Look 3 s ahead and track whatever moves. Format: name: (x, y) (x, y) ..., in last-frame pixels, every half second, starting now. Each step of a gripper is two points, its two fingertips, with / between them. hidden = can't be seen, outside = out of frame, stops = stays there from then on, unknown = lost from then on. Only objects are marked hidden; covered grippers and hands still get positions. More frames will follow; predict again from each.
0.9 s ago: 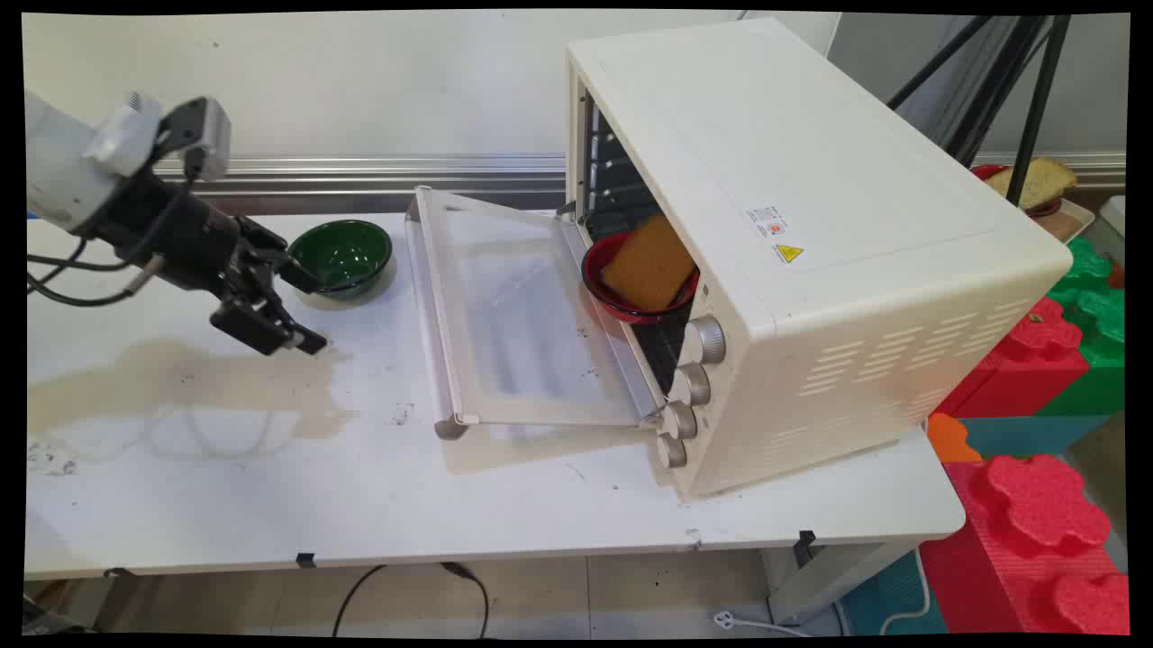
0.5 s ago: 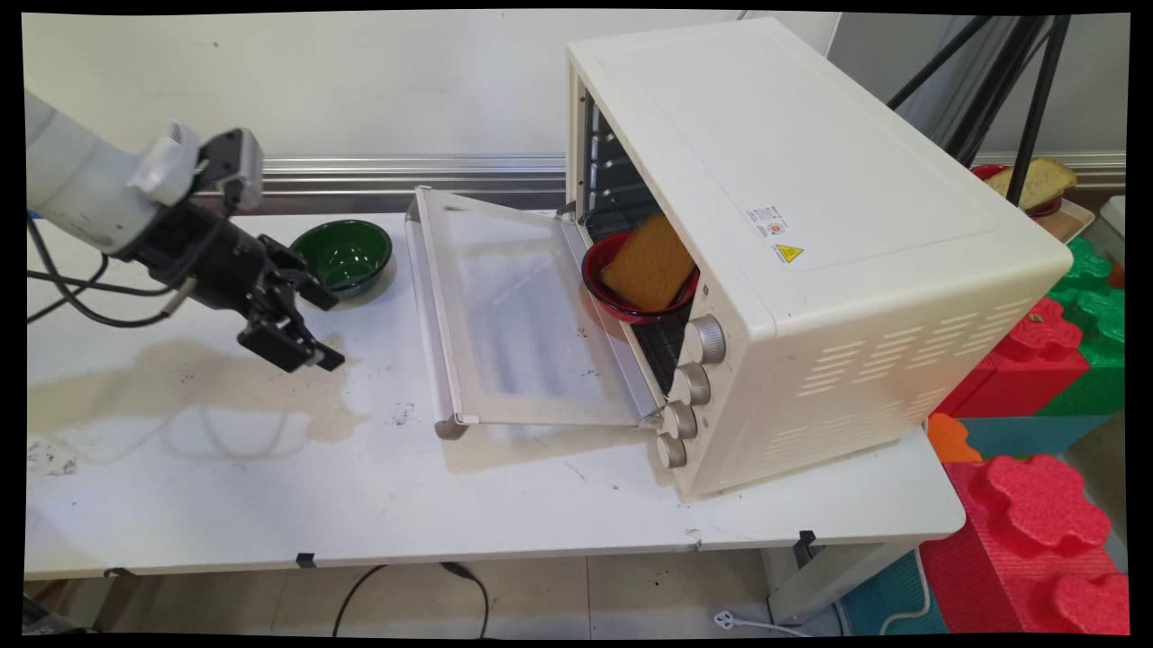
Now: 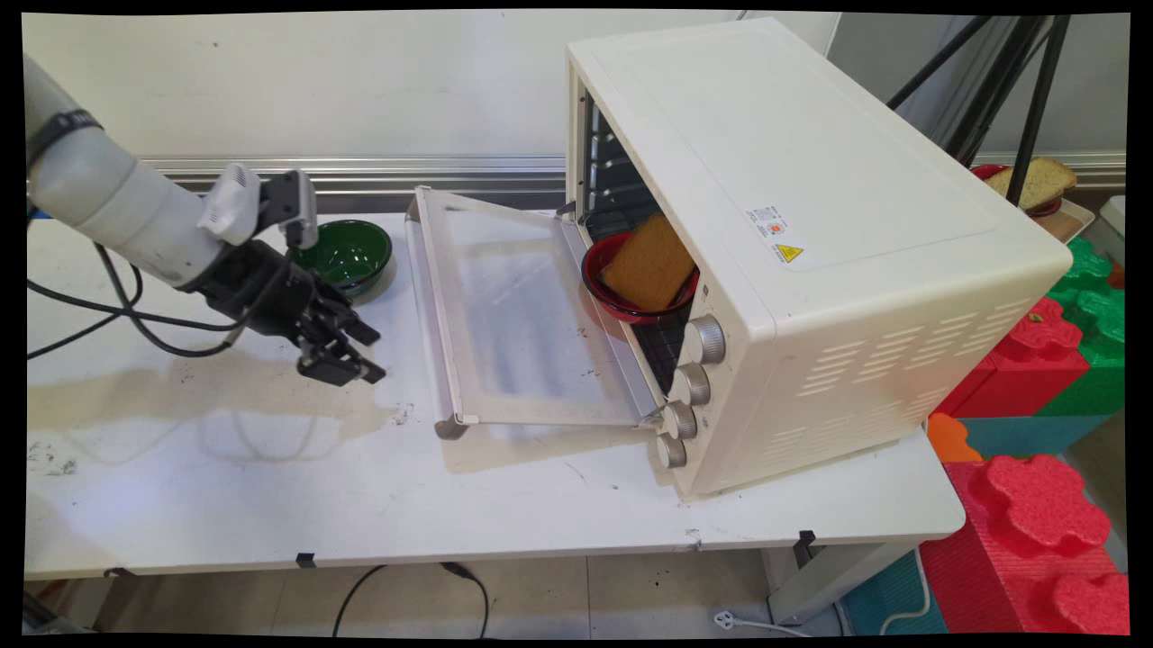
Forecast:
glass oven door: (522, 313) (522, 313) (523, 312) (528, 299) (537, 285) (559, 268) (575, 256)
black robot gripper: (377, 338)/(382, 376) (401, 346)/(404, 369) (424, 349)/(426, 360) (446, 322)/(447, 332) (466, 292)/(467, 302) (485, 255)/(484, 265) (499, 227)/(495, 238)

